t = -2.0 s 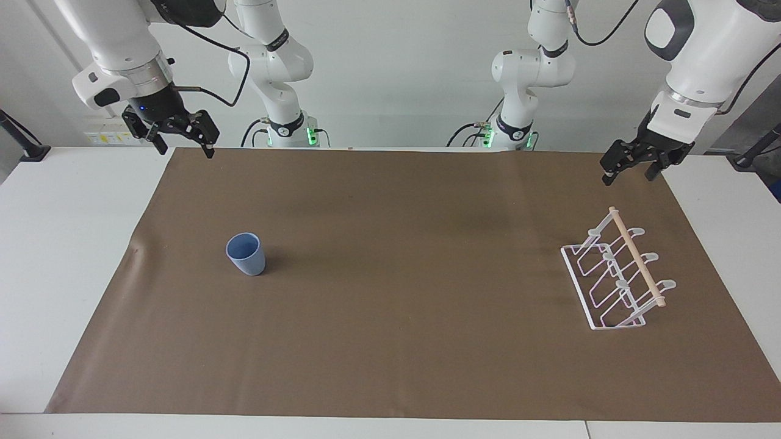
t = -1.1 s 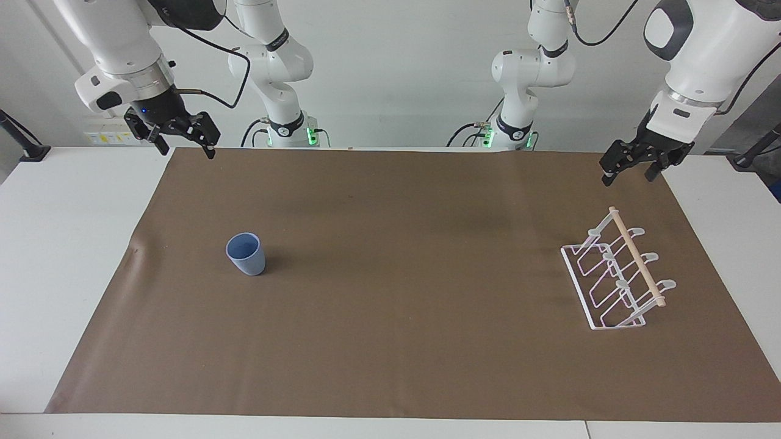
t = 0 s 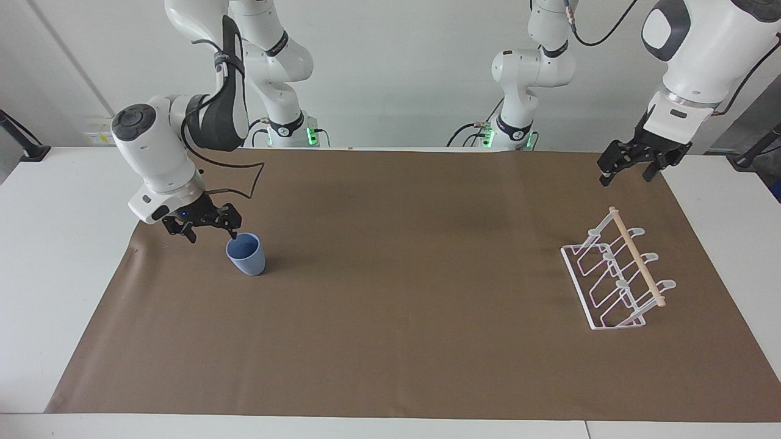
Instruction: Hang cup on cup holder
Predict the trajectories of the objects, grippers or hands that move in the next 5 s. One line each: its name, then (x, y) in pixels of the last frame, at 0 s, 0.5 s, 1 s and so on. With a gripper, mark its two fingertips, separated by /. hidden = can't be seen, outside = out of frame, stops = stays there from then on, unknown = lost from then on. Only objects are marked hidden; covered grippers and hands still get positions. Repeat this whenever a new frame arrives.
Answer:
blue cup: (246, 254) (246, 254) (247, 253) (253, 242) (285, 217) (328, 186) (374, 187) (413, 194) stops
robot's left gripper: (606, 183)/(647, 178) (606, 183)/(646, 178) (606, 183)/(646, 179) (606, 183)/(646, 179) (590, 189)/(625, 188) (577, 191)/(598, 193) (554, 178)/(563, 185) (488, 180)/(494, 187) (459, 185)/(458, 189) (446, 196)/(444, 198) (435, 197)/(433, 198)
robot's right gripper: (196, 239)/(233, 236) (208, 250)/(243, 244) (227, 250)/(236, 249) (235, 241)/(236, 241) (264, 219)/(266, 219) (311, 193)/(312, 192) (353, 192)/(353, 191) (400, 195)/(401, 194) stops

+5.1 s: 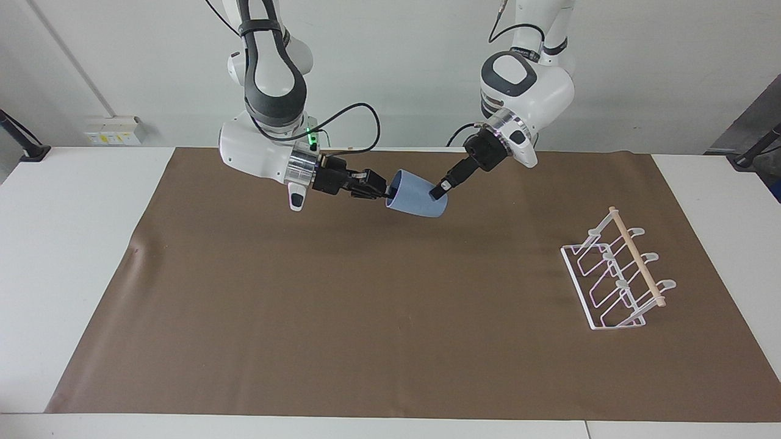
blue cup: (416, 195) (417, 192) (419, 189) (418, 189) (426, 196) (472, 219) (525, 228) (576, 230) (613, 246) (638, 261) (646, 277)
robot's left gripper: (434, 197)/(431, 198) (428, 205)/(424, 203) (425, 210)/(421, 207) (425, 210)/(421, 207) (430, 215)/(428, 214) (480, 242)/(484, 241) (522, 247)/(536, 244) (576, 251)/(597, 246) (621, 263)/(645, 258) (643, 278)/(672, 273) (649, 293)/(682, 288)
robot's right gripper: (400, 196)/(401, 195) (401, 194)/(402, 193) (402, 191)/(403, 190) (401, 191)/(403, 190) (382, 199)/(396, 190) (308, 224)/(339, 214) (245, 229)/(285, 225) (180, 186)/(222, 187) (167, 166)/(209, 168) stops

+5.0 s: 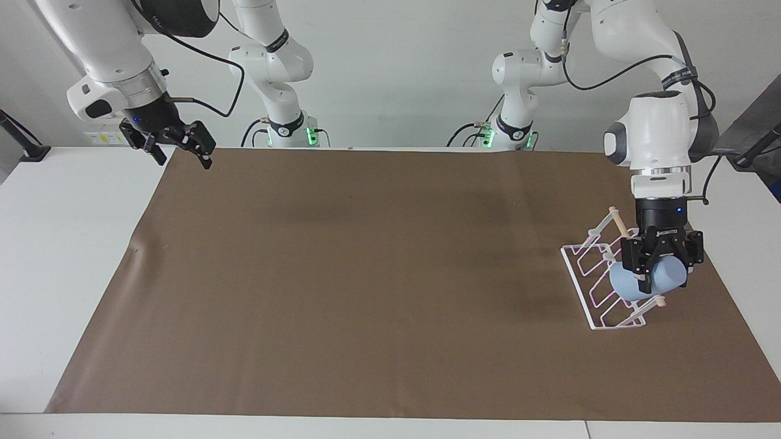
blue cup: (647, 278) (643, 279) (634, 278) (631, 276) (631, 275) (623, 281) (608, 293) stops
robot's left gripper: (649, 293)/(681, 288) (644, 294)/(676, 290) (633, 294)/(665, 290) (628, 291)/(660, 287) (630, 289)/(661, 285) (629, 288)/(666, 284) (628, 286)/(669, 282) (640, 285)/(677, 279) (620, 268)/(657, 261) (601, 242)/(637, 238) (589, 219)/(624, 216)

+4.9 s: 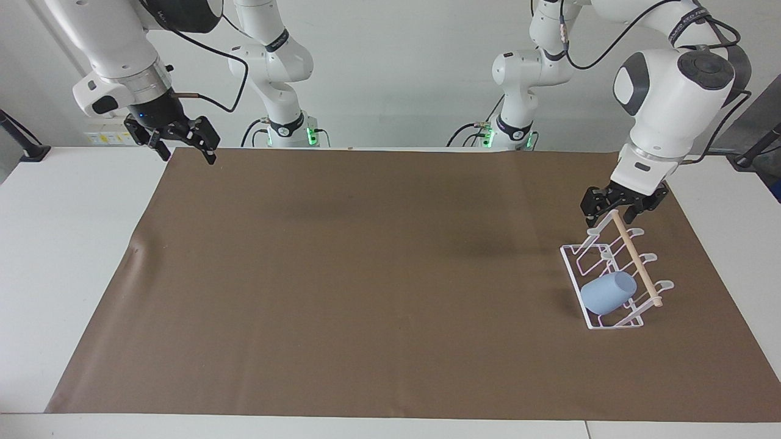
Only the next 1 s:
robot's left gripper: (592, 224)/(627, 221) (587, 195)/(622, 192) (583, 179)/(623, 176)

